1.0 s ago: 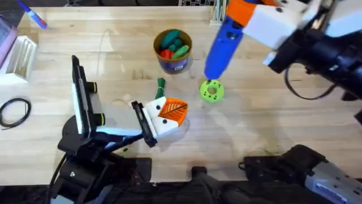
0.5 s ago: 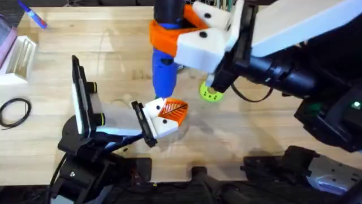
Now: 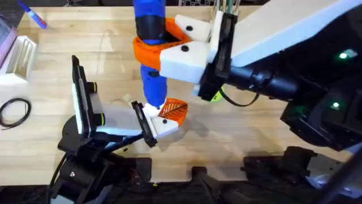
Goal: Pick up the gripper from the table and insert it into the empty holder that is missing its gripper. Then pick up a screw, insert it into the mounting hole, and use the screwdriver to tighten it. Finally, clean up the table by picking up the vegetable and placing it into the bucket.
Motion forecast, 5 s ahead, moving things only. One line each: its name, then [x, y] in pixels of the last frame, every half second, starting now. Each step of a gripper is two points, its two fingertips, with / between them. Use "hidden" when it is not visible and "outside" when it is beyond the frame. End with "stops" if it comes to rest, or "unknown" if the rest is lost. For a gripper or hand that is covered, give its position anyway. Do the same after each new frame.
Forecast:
blue electric screwdriver: [152, 41] [151, 42] [150, 44] [150, 44] [150, 44] [156, 24] hidden hidden hidden hidden [233, 53]
left gripper: [187, 103]/[188, 105] [187, 103]/[188, 105] [187, 103]/[188, 106] [187, 104]/[188, 106] [187, 104]/[188, 106] [187, 103]/[188, 106] [187, 103]/[188, 105] [187, 103]/[188, 105] [177, 96]/[185, 100] [162, 83]/[180, 91] [148, 76]/[173, 85]
right gripper: [134, 41]/[145, 24] [133, 42]/[144, 26] [133, 44]/[143, 27] [134, 45]/[144, 28] [133, 45]/[143, 28] [138, 18]/[150, 9] [195, 24]/[205, 18] [233, 50]/[237, 41] [230, 58]/[230, 47] [225, 57]/[224, 45] [219, 56]/[219, 44]

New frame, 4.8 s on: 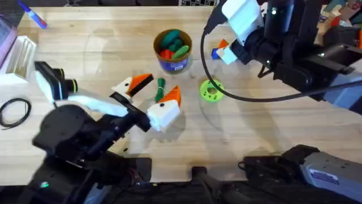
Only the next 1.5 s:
left gripper: [152, 75]/[178, 86] [143, 76]/[166, 84] [150, 86]/[169, 91] [156, 88]/[163, 91]
right gripper: [222, 57]/[221, 44] [214, 56]/[216, 45] [216, 58]/[219, 49] [216, 59]/[219, 50]

